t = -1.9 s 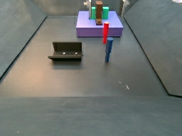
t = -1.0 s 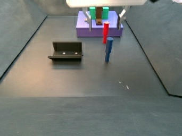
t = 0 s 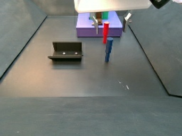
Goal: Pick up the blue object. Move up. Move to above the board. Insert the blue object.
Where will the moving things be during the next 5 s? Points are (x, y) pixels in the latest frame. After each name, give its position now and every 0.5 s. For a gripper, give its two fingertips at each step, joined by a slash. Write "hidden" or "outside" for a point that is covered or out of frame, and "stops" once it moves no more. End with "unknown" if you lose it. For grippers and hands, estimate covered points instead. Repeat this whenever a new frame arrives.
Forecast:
blue peg: (109, 49) (109, 49) (109, 49) (109, 49) (107, 49) (107, 49) (107, 47) (108, 41) (110, 28) (112, 13) hidden
gripper: (97, 32)/(122, 31) (96, 39)/(120, 38) (95, 44)/(118, 44) (95, 47)/(118, 46) (100, 46)/(114, 46) (101, 46)/(111, 46) (101, 44)/(111, 44) (100, 43)/(111, 43) (102, 31)/(113, 31) outside outside

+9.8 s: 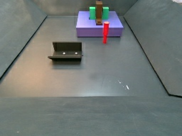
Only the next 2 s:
blue peg: (98, 2) (98, 2) (98, 2) (97, 4) (97, 6)
gripper: outside outside outside outside/(100, 0) (94, 4)/(100, 4)

